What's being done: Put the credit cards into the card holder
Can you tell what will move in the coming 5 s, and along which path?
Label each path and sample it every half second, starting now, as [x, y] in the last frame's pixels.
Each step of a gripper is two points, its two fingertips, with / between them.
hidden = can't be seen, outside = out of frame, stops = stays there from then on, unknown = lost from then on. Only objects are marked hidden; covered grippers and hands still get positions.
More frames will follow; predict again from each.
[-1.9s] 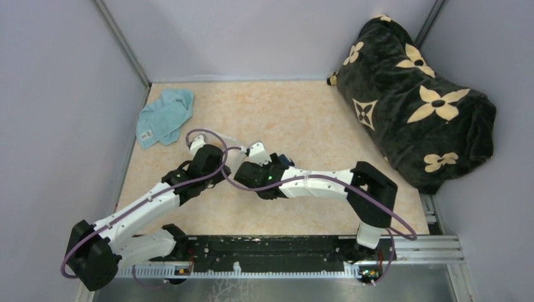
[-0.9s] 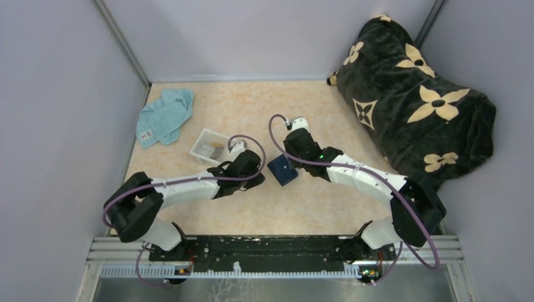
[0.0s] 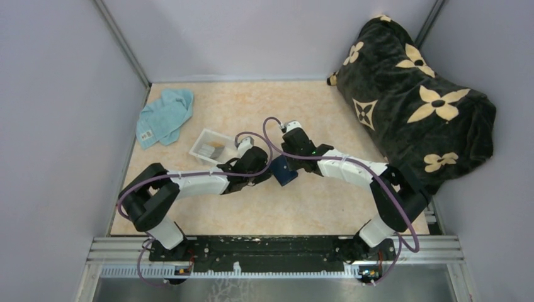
robot's right gripper: [291, 161]/[298, 159] [291, 160]/[295, 159] [289, 156]/[290, 156] [289, 157]/[294, 155] [290, 158]/[294, 156] [291, 158]/[295, 157] [293, 160]/[296, 158] [293, 159]/[295, 158] [292, 160]/[293, 160] [291, 162]/[291, 162] [286, 165]/[286, 165]

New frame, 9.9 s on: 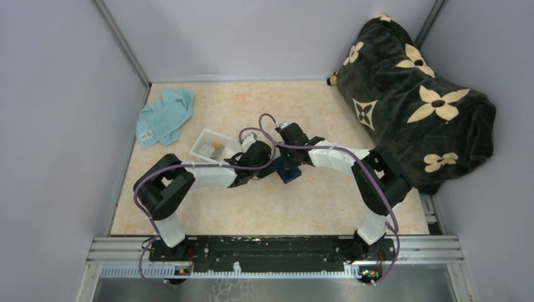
dark blue card holder: [287, 169] [287, 167] [288, 166] [289, 164] [290, 161] [293, 159] stops
robot's right gripper: [286, 164]/[286, 164] [287, 162]/[287, 162] [287, 162]/[287, 162] [288, 161]/[288, 161] [290, 159]/[290, 159] [288, 155]/[290, 156] [289, 153]/[293, 154] [288, 149]/[292, 149] [297, 148]/[301, 148] [299, 155]/[306, 153] [299, 155]/[305, 153]

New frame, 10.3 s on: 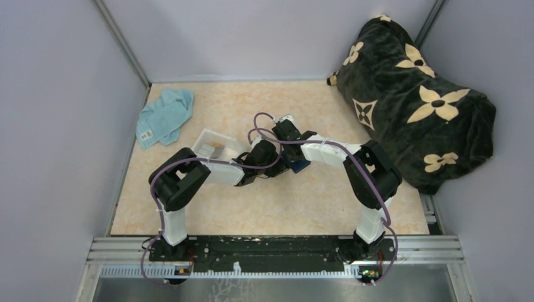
dark blue card holder: [295, 159] [295, 159] [295, 159] [295, 159] [295, 159] [293, 159] [287, 159] hidden hidden [282, 165] [289, 170]
robot's left gripper: [288, 168]/[290, 166] [288, 168]/[290, 166] [288, 168]/[290, 166] [288, 168]/[290, 166] [288, 168]/[290, 166] [288, 168]/[290, 166] [287, 169]/[289, 167] [284, 170]/[286, 169] [279, 172]/[281, 171] [274, 174]/[276, 173] [275, 171]/[277, 169]
robot's right gripper: [298, 154]/[298, 154] [298, 154]/[298, 154] [298, 153]/[298, 153] [297, 154]/[297, 154] [296, 154]/[296, 154] [296, 154]/[296, 154] [295, 155]/[295, 155] [281, 151]/[281, 151] [274, 154]/[280, 153] [277, 161]/[284, 159] [285, 167]/[291, 166]

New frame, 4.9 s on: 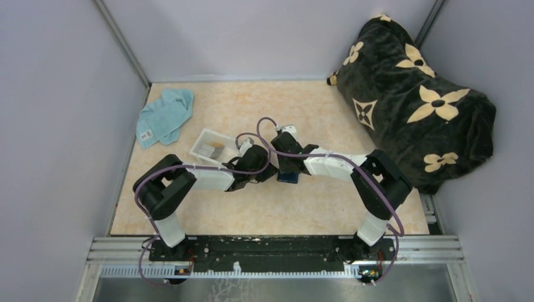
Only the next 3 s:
robot's left gripper: [275, 171]/[277, 170] [274, 169]/[276, 168] [272, 171]/[274, 170] [276, 172]/[277, 171] [276, 172]/[277, 171] [274, 174]/[275, 173] [249, 169]/[258, 166]
robot's right gripper: [284, 166]/[291, 165] [286, 160]/[293, 158] [308, 167]/[308, 167] [303, 174]/[303, 174] [302, 171]/[302, 171] [301, 169]/[301, 169] [311, 156]/[315, 156]

